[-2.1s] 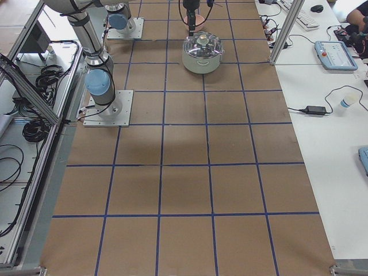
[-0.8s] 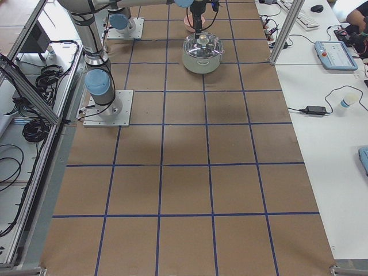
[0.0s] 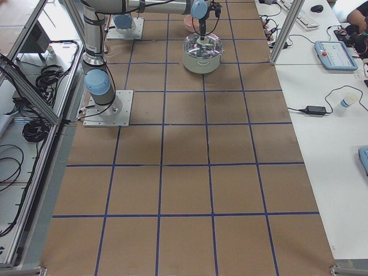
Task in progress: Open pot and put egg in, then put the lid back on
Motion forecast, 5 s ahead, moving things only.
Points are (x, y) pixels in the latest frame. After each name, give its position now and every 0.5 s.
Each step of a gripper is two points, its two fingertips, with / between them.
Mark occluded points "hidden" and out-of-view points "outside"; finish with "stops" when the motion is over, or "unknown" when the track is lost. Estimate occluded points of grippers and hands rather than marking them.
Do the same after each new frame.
robot's left gripper: (192, 3)/(190, 10) (193, 9)/(190, 16) (194, 14)/(190, 21) (195, 16)/(190, 23) (195, 19)/(190, 25) (196, 20)/(191, 27) (196, 21)/(190, 28) (195, 23)/(190, 29) stops

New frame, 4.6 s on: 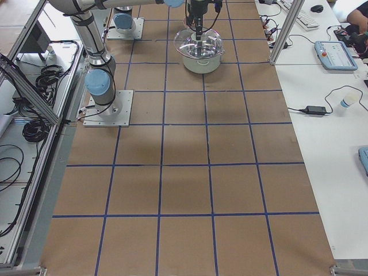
robot's left gripper: (195, 25)/(190, 30) (195, 26)/(190, 31) (195, 26)/(191, 31) (194, 27)/(191, 30) (194, 27)/(191, 30) (194, 27)/(191, 30) (195, 24)/(193, 27) (196, 18)/(194, 22) (202, 13)/(201, 16) (209, 12)/(209, 16) (215, 23)/(216, 26)

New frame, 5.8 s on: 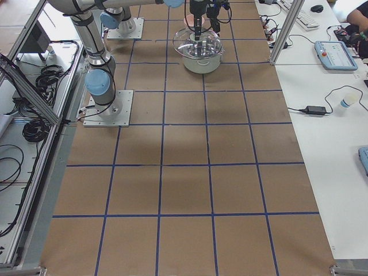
robot's left gripper: (216, 34)/(218, 38) (214, 39)/(218, 42) (213, 43)/(217, 45) (213, 46)/(218, 48) (214, 47)/(218, 49) (212, 42)/(220, 46) (210, 29)/(217, 33) (205, 9)/(210, 15) outside/(198, 0) outside outside
robot's right gripper: (197, 34)/(197, 40) (197, 34)/(197, 40) (197, 34)/(197, 40) (197, 34)/(197, 40) (196, 35)/(196, 41) (196, 34)/(196, 41) (197, 33)/(197, 39) (203, 33)/(203, 38) (202, 31)/(203, 36) (203, 33)/(203, 38) (204, 35)/(205, 40)

